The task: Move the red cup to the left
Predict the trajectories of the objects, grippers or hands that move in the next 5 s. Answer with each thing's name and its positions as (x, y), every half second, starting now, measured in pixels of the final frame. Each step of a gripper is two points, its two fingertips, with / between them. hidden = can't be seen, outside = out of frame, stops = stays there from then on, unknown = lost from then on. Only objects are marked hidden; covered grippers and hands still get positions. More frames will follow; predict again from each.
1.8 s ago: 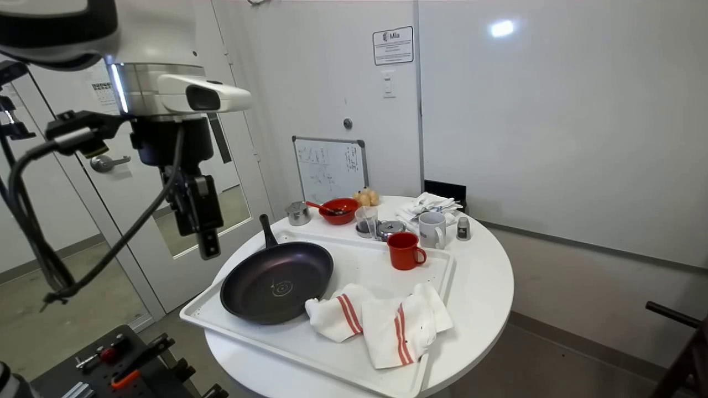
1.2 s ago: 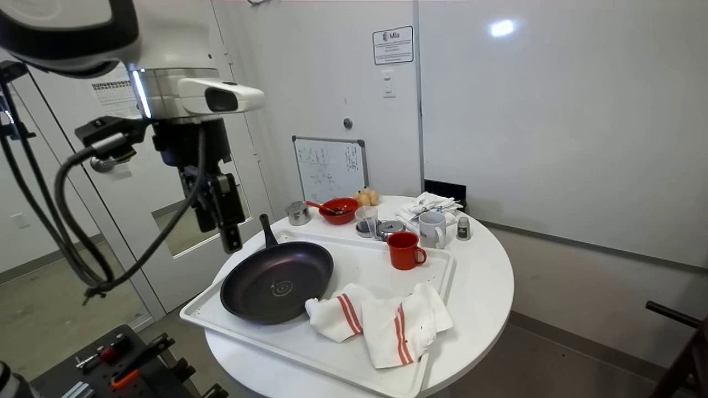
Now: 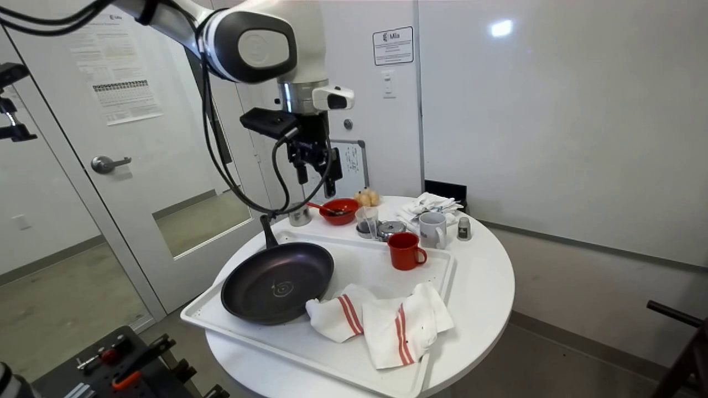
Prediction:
gripper: (331, 197)/(307, 185) (356, 194)/(341, 174) (375, 208)/(368, 186) (390, 221)/(389, 198) (397, 227)/(400, 205) (397, 228)/(400, 206) (401, 239)/(408, 218) (402, 241)/(413, 222) (404, 252)/(418, 237) (405, 255)/(420, 241) (405, 264)/(421, 250)

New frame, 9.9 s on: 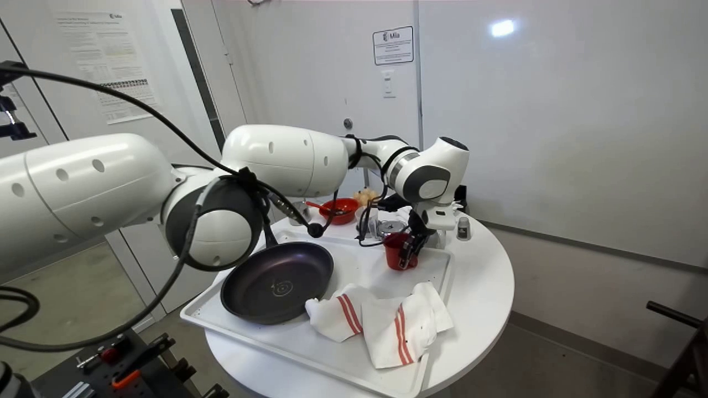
red cup: (400, 252) (400, 255) (399, 257) (398, 260) (402, 259) (406, 259) (410, 261) (418, 263) (426, 260) (425, 270) (426, 275)
gripper: (403, 270)/(415, 260) (407, 269)/(409, 266) (408, 270)/(411, 267) (415, 271)/(417, 268) (424, 268)/(424, 266) (430, 261)/(429, 258) (437, 262)/(434, 260) (447, 262)/(444, 261) (456, 256)/(452, 254) (454, 267)/(450, 265) (455, 272)/(451, 270)

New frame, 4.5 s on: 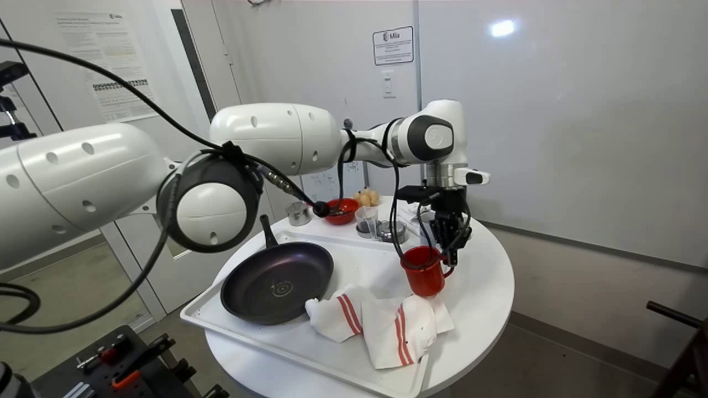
red cup: (425, 271) (426, 275) (419, 271) (411, 266) (402, 261) (390, 254) (378, 247) (369, 242) (365, 239) stops
gripper: (454, 268)/(450, 266) (454, 272)/(451, 270) (449, 273)/(446, 272) (439, 267)/(435, 266) (428, 256)/(425, 255) (419, 249)/(416, 248) (401, 241)/(397, 240) (386, 233)/(382, 233) (378, 228)/(374, 228) stops

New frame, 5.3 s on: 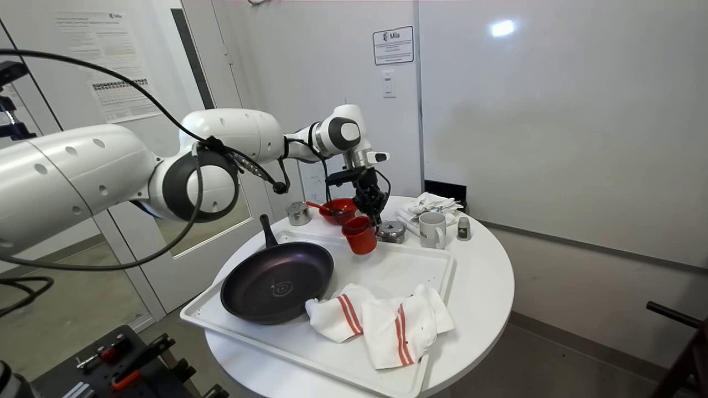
red cup: (361, 235) (358, 234) (355, 224) (353, 223) (350, 222) (342, 220) (327, 221) (321, 229) (325, 230) (328, 236) (330, 244)
gripper: (380, 226)/(376, 227) (378, 225)/(374, 225) (374, 216)/(371, 216) (373, 214)/(369, 214) (372, 215)/(368, 215) (363, 214)/(359, 214) (340, 211)/(337, 212) (337, 220)/(334, 220) (342, 220)/(338, 221) (345, 227)/(341, 227) (348, 233)/(341, 233)

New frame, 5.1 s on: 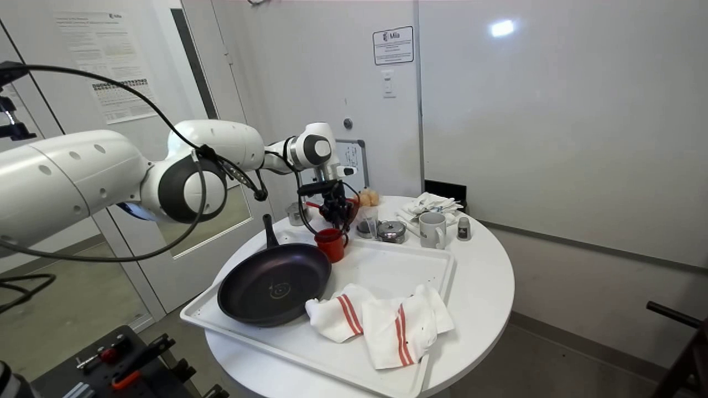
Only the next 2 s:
gripper: (348, 233)/(340, 234) (353, 231)/(334, 232) (353, 210)/(333, 212) (353, 194)/(333, 198) (358, 196)/(338, 199)

